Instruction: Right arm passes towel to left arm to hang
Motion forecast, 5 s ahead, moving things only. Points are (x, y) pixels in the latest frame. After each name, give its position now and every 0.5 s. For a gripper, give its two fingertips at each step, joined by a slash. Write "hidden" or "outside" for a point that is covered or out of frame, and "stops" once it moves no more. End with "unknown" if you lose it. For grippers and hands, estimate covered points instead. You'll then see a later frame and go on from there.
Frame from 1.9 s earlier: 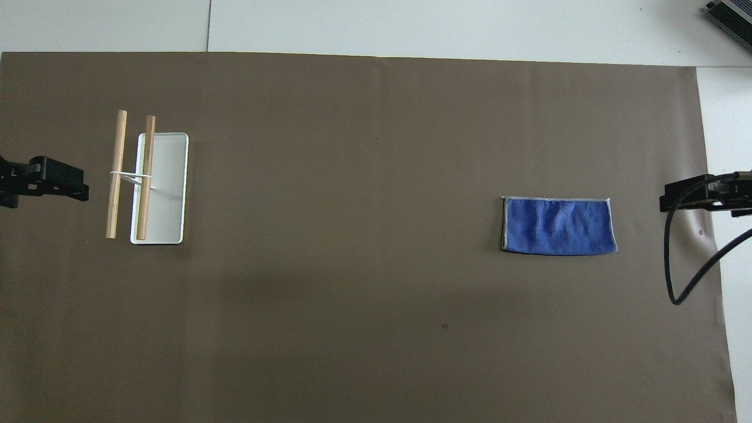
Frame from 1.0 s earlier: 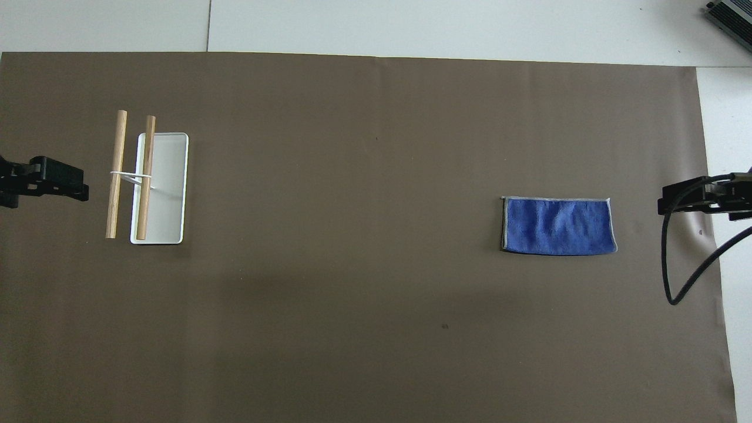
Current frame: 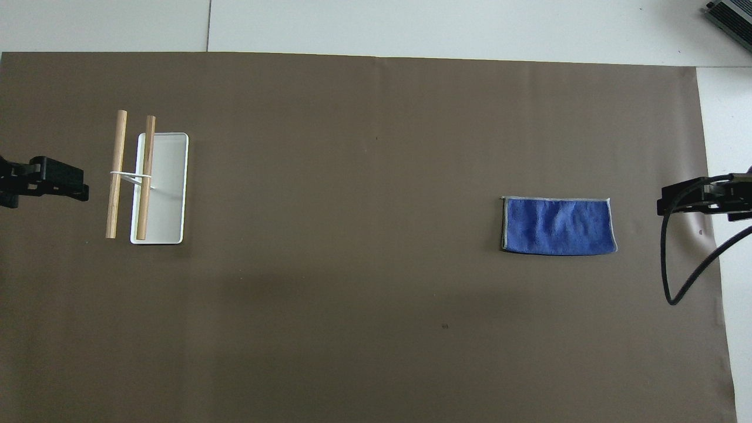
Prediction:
blue towel: (558, 226) (558, 226) (558, 226) (558, 226) (558, 226) (558, 226) (558, 224) (547, 217) (533, 209) (460, 188) (406, 176)
robot's right gripper: (730, 213)/(663, 208) (727, 207)/(661, 201) (665, 192)/(610, 188) (610, 204)/(565, 204) (589, 216)/(548, 217) (590, 218)/(550, 221) (580, 219)/(554, 221) (562, 215)/(560, 215) (535, 191)/(533, 191) (470, 176)/(468, 175) (416, 157)/(416, 155)

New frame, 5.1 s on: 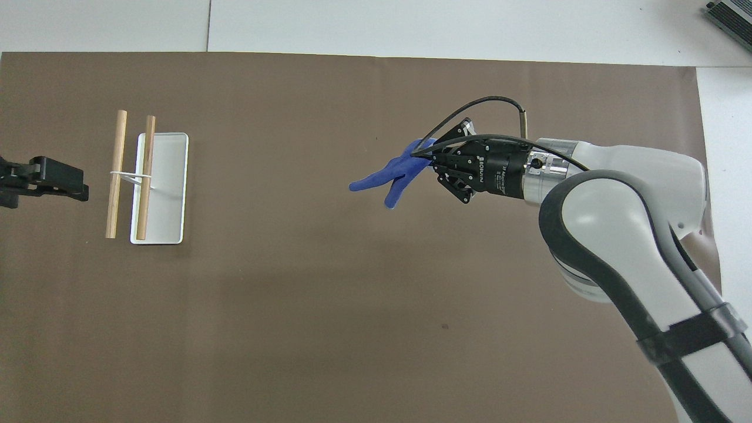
blue towel: (397, 174) (340, 155) (296, 169) (297, 169) (299, 164) (289, 162) (288, 162) (283, 169) stops
robot's left gripper: (83, 193)/(18, 200) (83, 193)/(18, 200) (85, 193)/(19, 200) (128, 179)/(85, 217) (170, 161)/(154, 218) (228, 149)/(232, 210) (227, 129)/(241, 190) (238, 131)/(252, 189) (255, 138)/(266, 188) (266, 152)/(270, 177) (268, 165)/(268, 166)
robot's right gripper: (407, 155)/(407, 153) (369, 141)/(369, 138) (326, 158)/(327, 156) (326, 159)/(327, 157) (328, 157)/(329, 155) (319, 158)/(320, 156) (319, 158)/(320, 155) (313, 161)/(314, 159) stops

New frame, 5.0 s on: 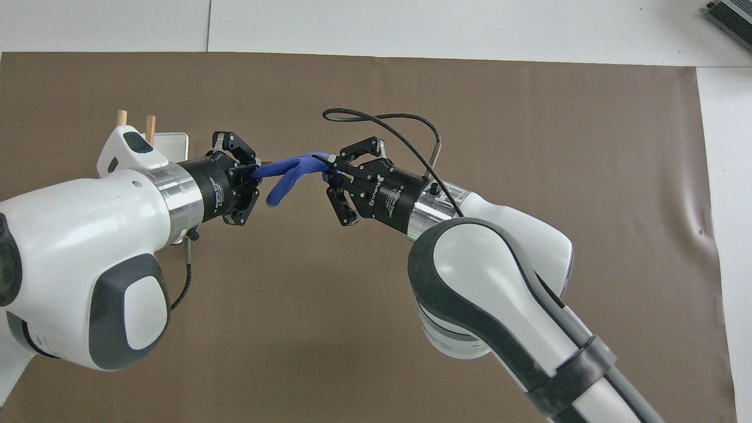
blue towel: (287, 173) (296, 174) (265, 188) (208, 203) (167, 201) (155, 199) (164, 195) (161, 179) (146, 167) (126, 157) (119, 156)
robot's left gripper: (268, 165)/(268, 166) (268, 170)/(268, 172) (252, 170)/(252, 171) (189, 173)/(189, 174) (141, 166)/(140, 167) (126, 167)/(125, 168) (141, 161)/(140, 162) (133, 143)/(132, 144) (96, 121)/(95, 122) (76, 118)/(75, 119) (56, 127)/(56, 127)
robot's right gripper: (313, 162)/(314, 159) (329, 168)/(339, 132) (380, 181)/(371, 143) (418, 163)/(395, 136) (449, 151)/(417, 138) (495, 148)/(456, 152) (556, 140)/(508, 150) (620, 154)/(561, 153) (714, 178)/(646, 167) (739, 192)/(669, 181) (736, 192)/(666, 181)

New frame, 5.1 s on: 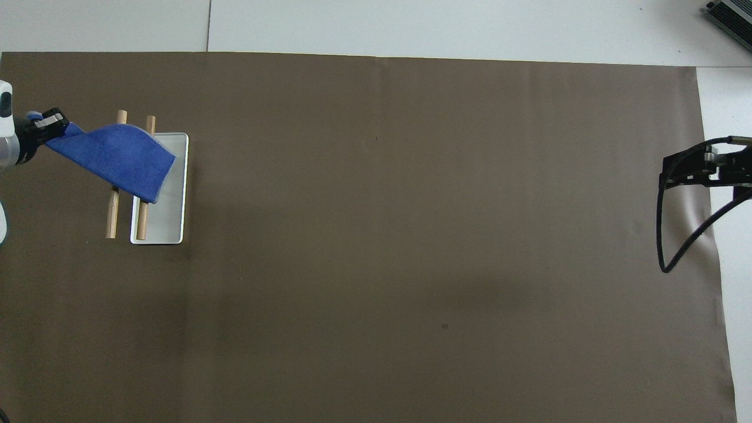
blue towel: (119, 156) (127, 164) (133, 167) (136, 168) (142, 168) stops
robot's left gripper: (58, 131)/(57, 131) (75, 166)/(74, 166) (83, 174)/(82, 174) (88, 177)/(88, 177) (96, 171)/(75, 182) (101, 162)/(58, 185) (86, 155)/(38, 179) (86, 164)/(30, 180) (100, 178)/(39, 190) (92, 199)/(26, 210) (98, 203)/(33, 214)
robot's right gripper: (735, 193)/(666, 181) (734, 193)/(664, 183) (734, 194)/(665, 183) (734, 194)/(665, 183) (735, 194)/(665, 183) (735, 193)/(665, 182) (731, 198)/(664, 185) (733, 194)/(667, 181) (745, 201)/(679, 189) (742, 205)/(677, 194) (723, 206)/(658, 192)

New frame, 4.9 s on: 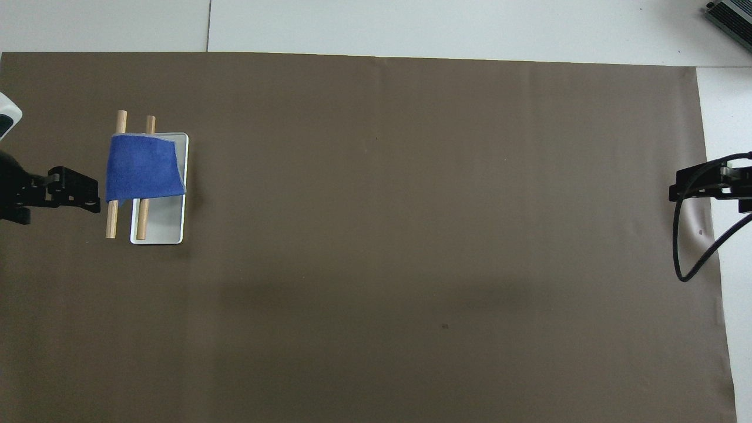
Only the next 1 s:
robot's left gripper: (99, 206)/(34, 217) (97, 197)/(32, 208) (97, 191)/(32, 202)

